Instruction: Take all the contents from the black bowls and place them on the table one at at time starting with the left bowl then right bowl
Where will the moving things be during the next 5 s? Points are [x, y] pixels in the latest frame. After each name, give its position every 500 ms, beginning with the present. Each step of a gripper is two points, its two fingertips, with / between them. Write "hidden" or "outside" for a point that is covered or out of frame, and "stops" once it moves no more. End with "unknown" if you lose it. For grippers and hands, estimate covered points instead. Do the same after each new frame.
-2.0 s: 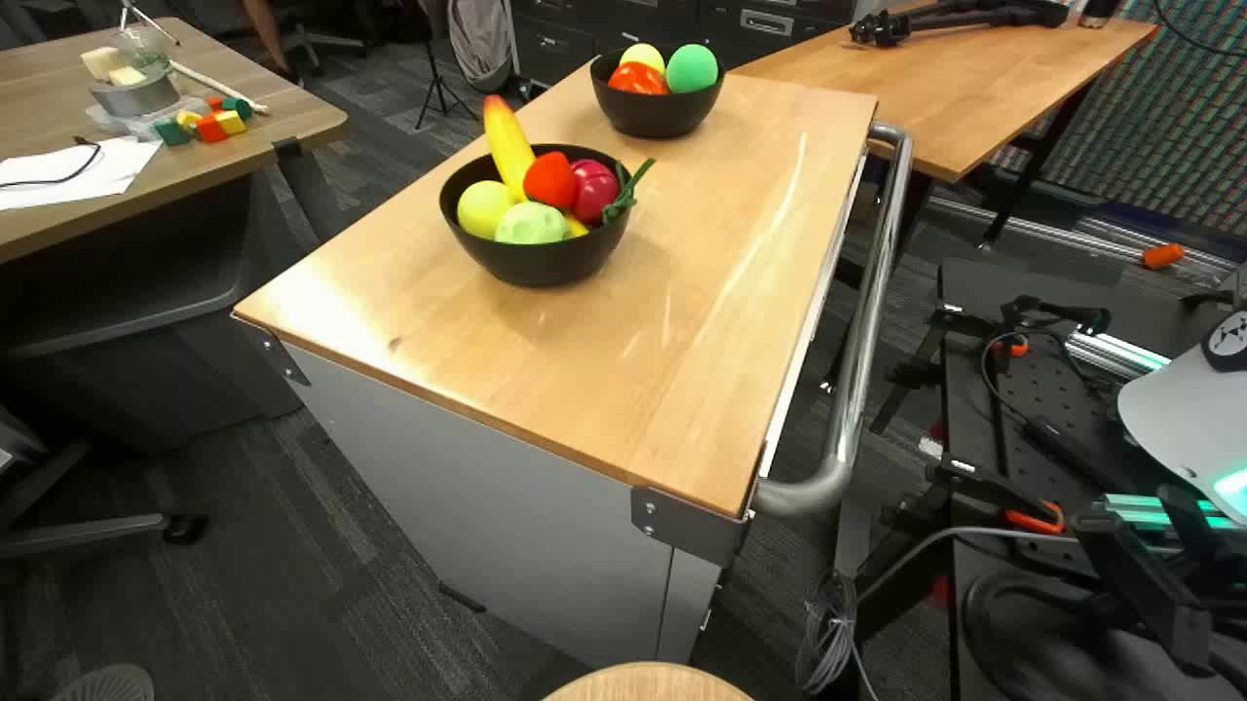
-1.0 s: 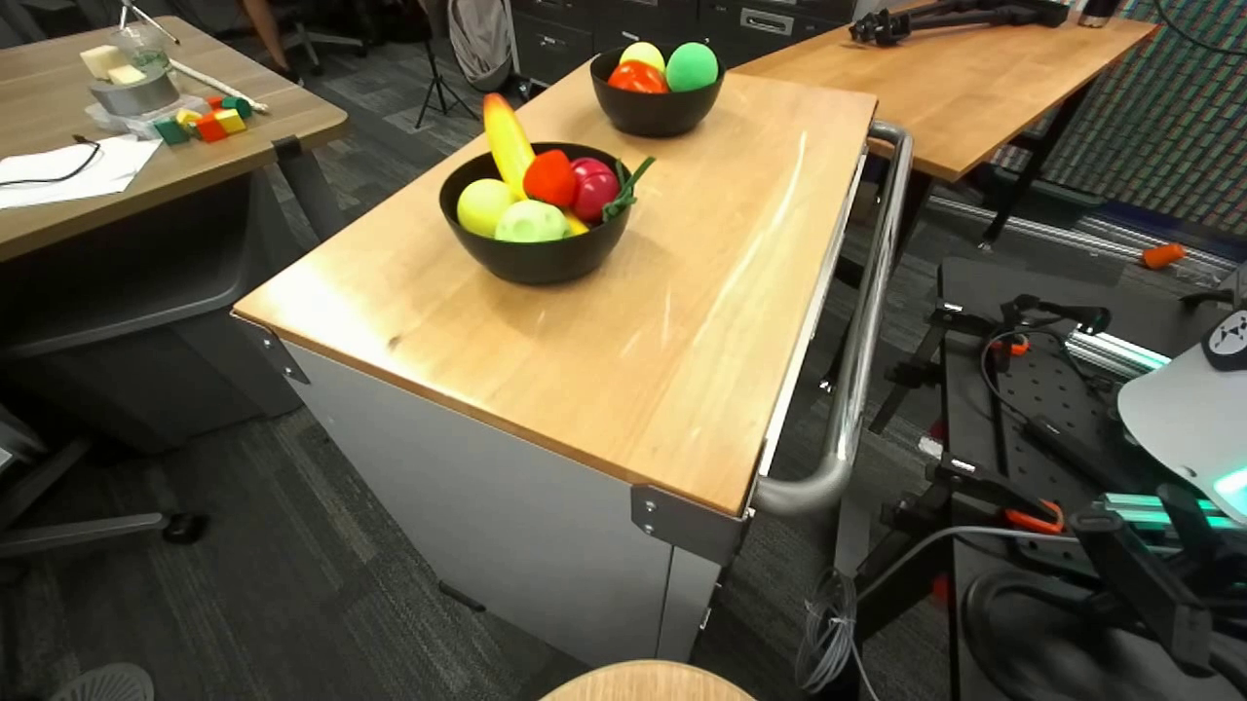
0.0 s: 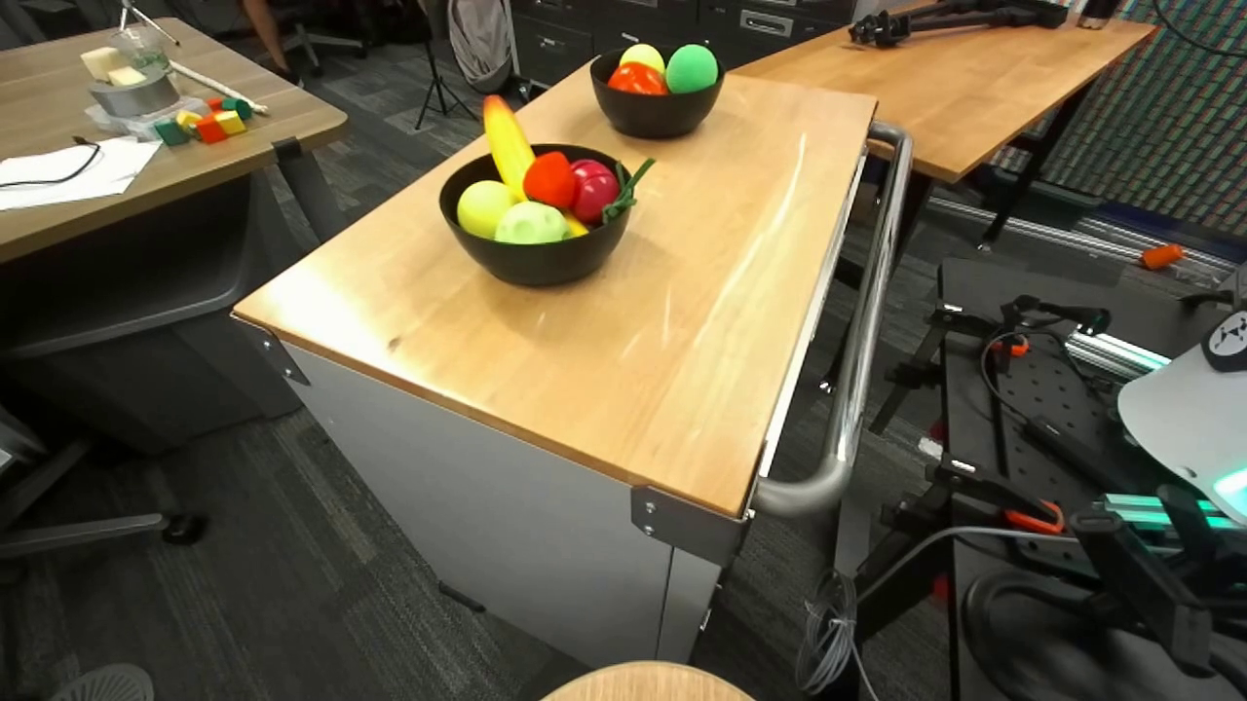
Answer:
red toy strawberry: [551, 181] [551, 181] [551, 181] [548, 180] [531, 177] [523, 177] [533, 182] [543, 187] [607, 145] [674, 101] [761, 128]
gripper: outside [676, 16]/[611, 46] [627, 101]/[574, 124] [597, 153]/[559, 185] [573, 188]/[550, 215] [557, 185]/[550, 196] [545, 138]/[518, 168] [552, 153]/[519, 188] [558, 187]/[541, 208] [623, 103]/[604, 122] [790, 150]/[766, 173]

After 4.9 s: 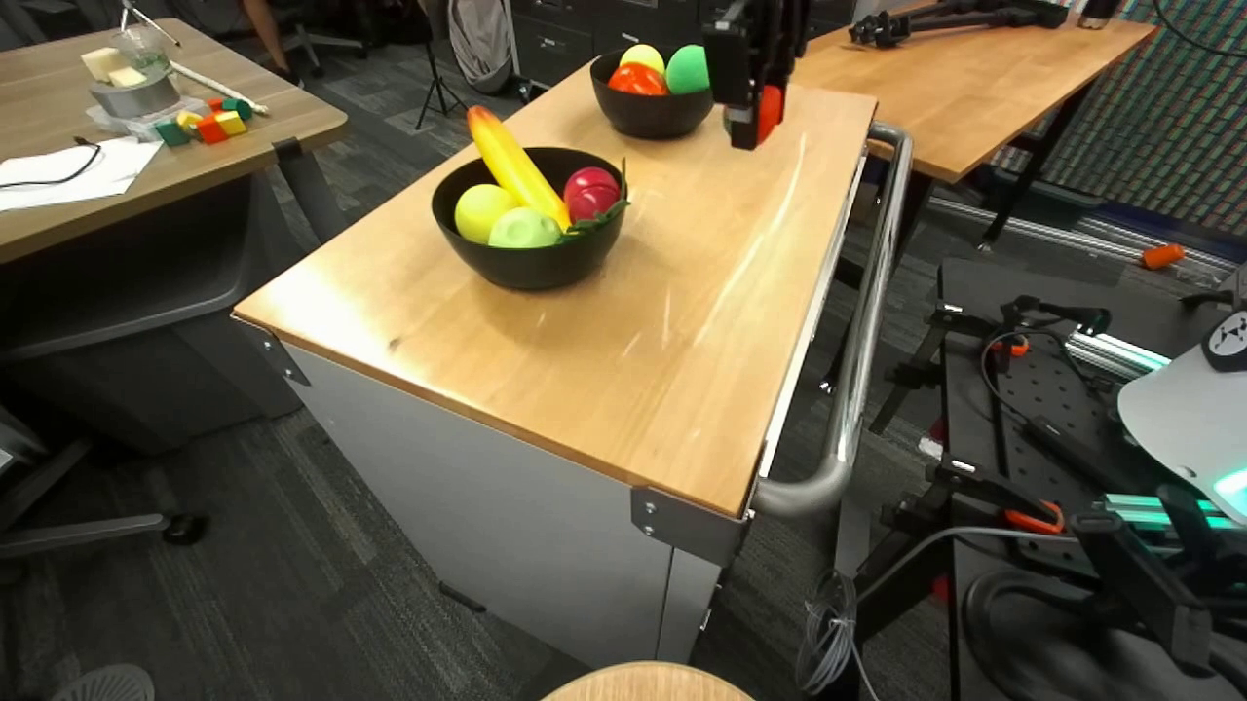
red toy strawberry: [758, 111] [765, 173] [725, 199] [724, 199] [723, 199] [741, 197] stops
light green dimpled fruit: [524, 238] [524, 238] [524, 238] [524, 238] [524, 238] [513, 229] [523, 214] [538, 198] [551, 183] stops
yellow ball: [485, 214] [485, 214] [485, 214] [485, 214] [485, 214] [474, 204] [508, 191] [553, 176] [592, 163] stops
yellow toy banana: [520, 171] [520, 171] [520, 171] [520, 171] [520, 171] [507, 166] [546, 161] [597, 156] [641, 152] stops
black bowl: [530, 218] [530, 218] [530, 218] [530, 218] [530, 218] [525, 215] [547, 208] [575, 200] [600, 193] stops
gripper: [767, 122]/[744, 145] [780, 179]/[754, 201] [763, 189]/[725, 224] [685, 101]/[636, 148] [627, 128]/[595, 188] [608, 189]/[586, 244] [586, 214]/[579, 233] [575, 214]/[573, 219] [577, 211]/[576, 217] [579, 204]/[576, 215] [579, 199]/[576, 211]

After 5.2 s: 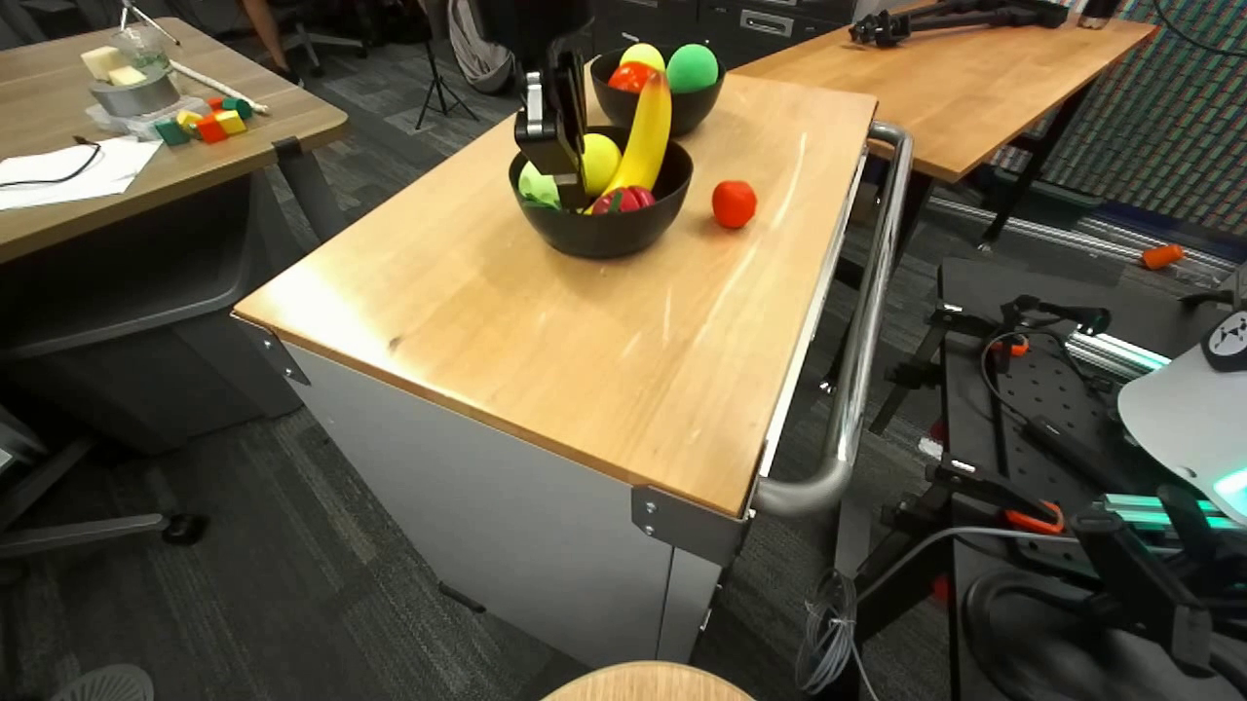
gripper: [577, 203]/[576, 204] [556, 161]/[556, 165] [524, 27]/[524, 31] [539, 40]/[539, 74] [540, 109]/[540, 174] [551, 163]/[551, 217] [555, 199]/[555, 215] [553, 197]/[553, 201] [533, 136]/[533, 140] [520, 73]/[520, 79] [528, 92]/[528, 135]

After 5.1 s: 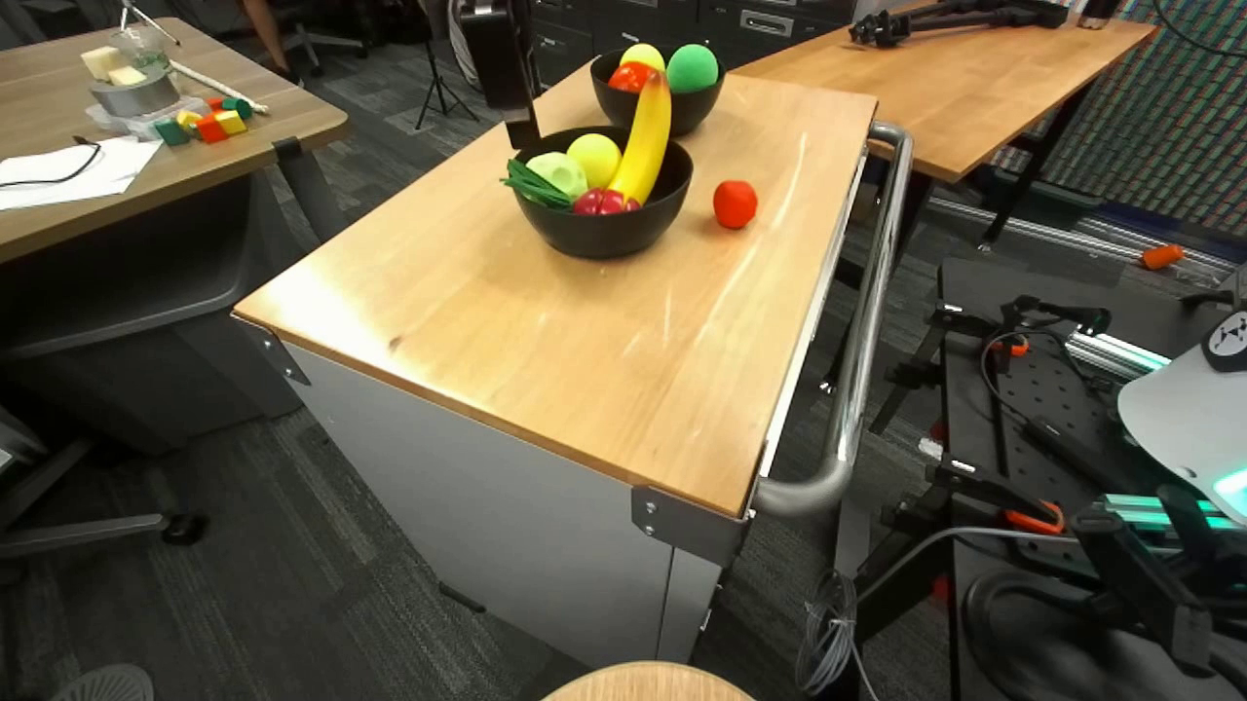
red toy radish with green leaves: [586, 204] [586, 204] [586, 204] [577, 198] [550, 180] [510, 154] [464, 152] [457, 212] [468, 268] stops
gripper: [528, 97]/[528, 144] [532, 138]/[534, 200] [540, 180]/[541, 210] [540, 194]/[540, 197] [530, 178]/[530, 183] [487, 96]/[487, 100] [423, 36]/[422, 41] [434, 171]/[434, 176] [430, 209]/[429, 231] [447, 98]/[449, 165] [466, 68]/[451, 139]

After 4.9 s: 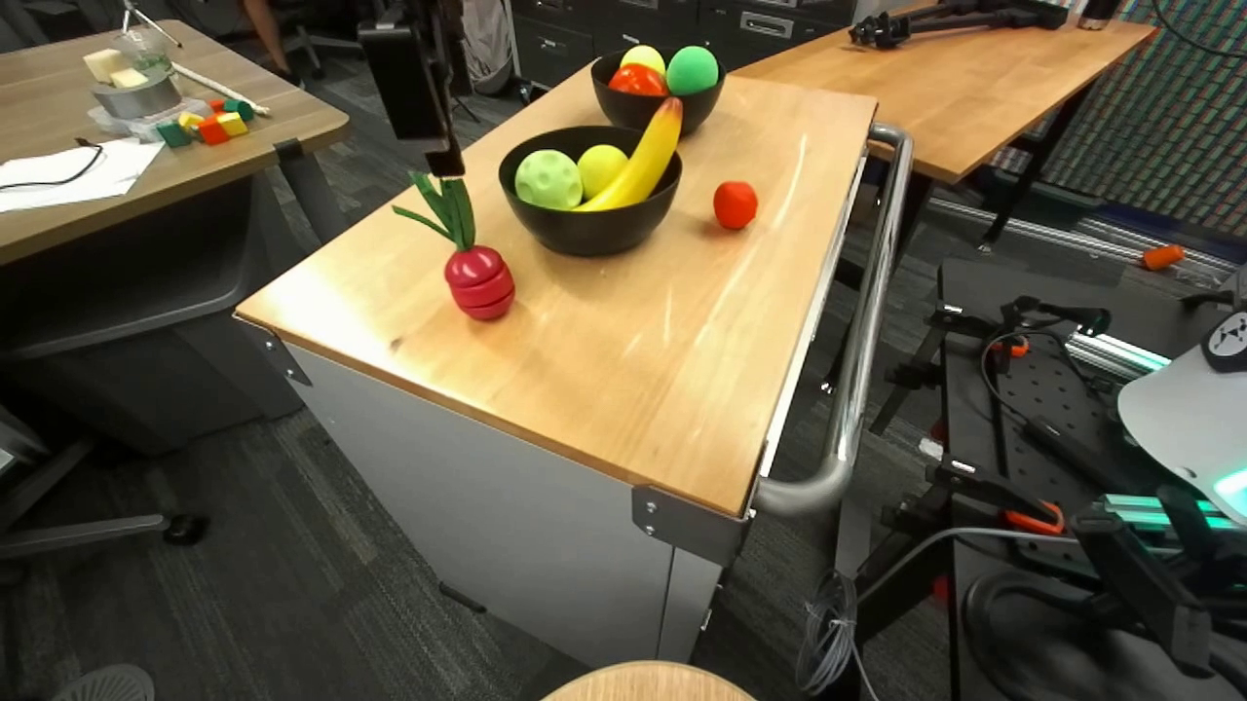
light green dimpled fruit: [548, 181] [548, 181] [548, 181] [546, 180] [541, 176] [536, 172] [400, 56] [345, 178] [350, 257] [345, 254] [318, 269]
yellow ball: [602, 171] [602, 171] [602, 171] [602, 172] [601, 172] [600, 173] [563, 177] [548, 185] stops
gripper: [458, 93]/[451, 168] [508, 11]/[486, 73] [549, 98]/[528, 151] [561, 143]/[543, 191] [565, 168]/[554, 197] [553, 163]/[546, 179] [423, 30]/[417, 44] [346, 162]/[346, 171] [356, 241]/[358, 251] [337, 155]/[348, 207] [365, 8]/[345, 69]

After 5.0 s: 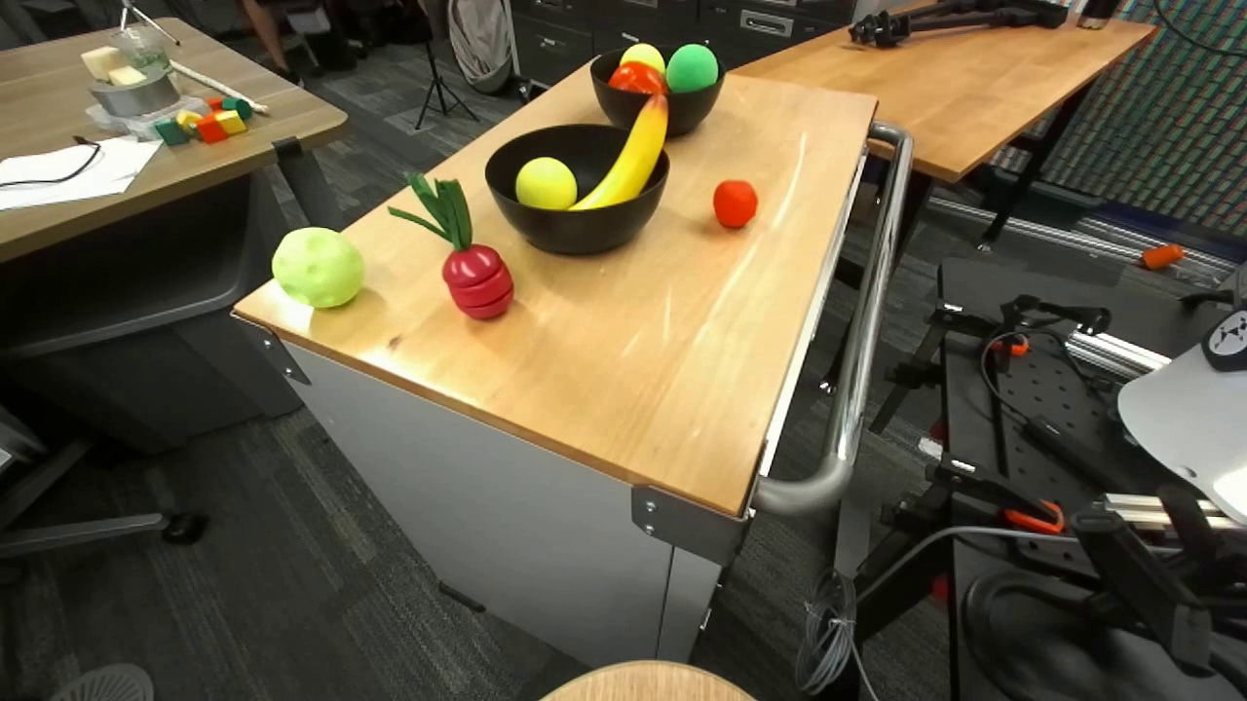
yellow ball: [546, 187] [546, 187] [546, 187] [546, 187] [546, 187] [546, 187] [546, 187] [543, 187] [543, 165] [558, 121] [612, 238]
gripper: [365, 8]/[345, 69] outside outside outside/[480, 12] [582, 71]/[539, 103] [591, 132]/[554, 163] [590, 176]/[553, 212] [567, 193]/[543, 216] [571, 180]/[552, 201] [581, 91]/[560, 120] [683, 246]/[673, 292]

